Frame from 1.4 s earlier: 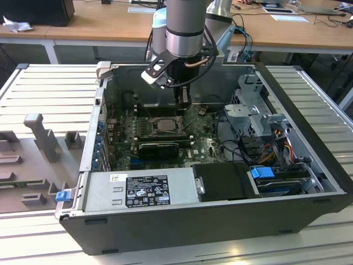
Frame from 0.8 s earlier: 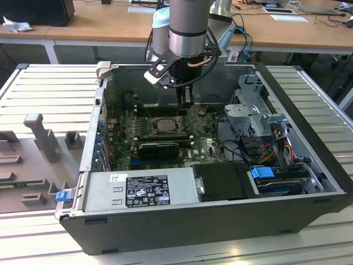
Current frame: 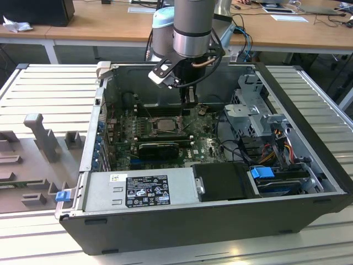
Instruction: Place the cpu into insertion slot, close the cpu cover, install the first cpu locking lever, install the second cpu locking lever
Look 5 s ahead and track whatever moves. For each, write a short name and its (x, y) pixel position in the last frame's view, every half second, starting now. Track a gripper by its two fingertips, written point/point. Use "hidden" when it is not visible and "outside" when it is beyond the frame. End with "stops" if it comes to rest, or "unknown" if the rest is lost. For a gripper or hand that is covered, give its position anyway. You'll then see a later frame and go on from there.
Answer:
gripper: (185, 115)/(185, 115) (187, 115)/(187, 115) (189, 115)/(189, 115) (190, 115)/(190, 114) (190, 111)/(190, 111) (191, 108)/(191, 108) (193, 107)/(193, 107) (196, 107)/(196, 107) (199, 109)/(199, 109) (203, 112)/(203, 111) (201, 113)/(201, 113)

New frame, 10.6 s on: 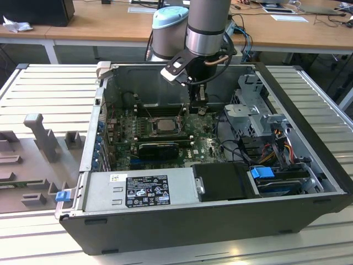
metal cpu locking lever: (186, 122) (185, 122) (185, 122) (184, 121) (184, 121) (183, 121) (182, 121) (181, 121) (179, 122) (176, 123) (174, 124)
gripper: (193, 113)/(193, 113) (193, 113)/(193, 113) (192, 113)/(192, 113) (191, 113)/(191, 113) (190, 113)/(190, 113) (190, 113)/(189, 113) (188, 113)/(188, 113) (185, 113)/(185, 113) (183, 114)/(183, 114) (181, 117)/(181, 117) (175, 121)/(175, 121)

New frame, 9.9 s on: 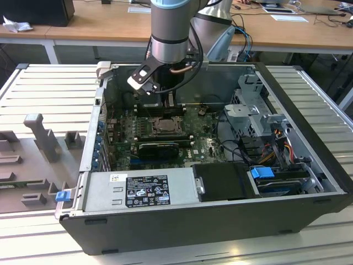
gripper: (167, 118)/(167, 117) (167, 117)/(167, 117) (167, 115)/(167, 115) (167, 113)/(167, 113) (167, 110)/(167, 110) stops

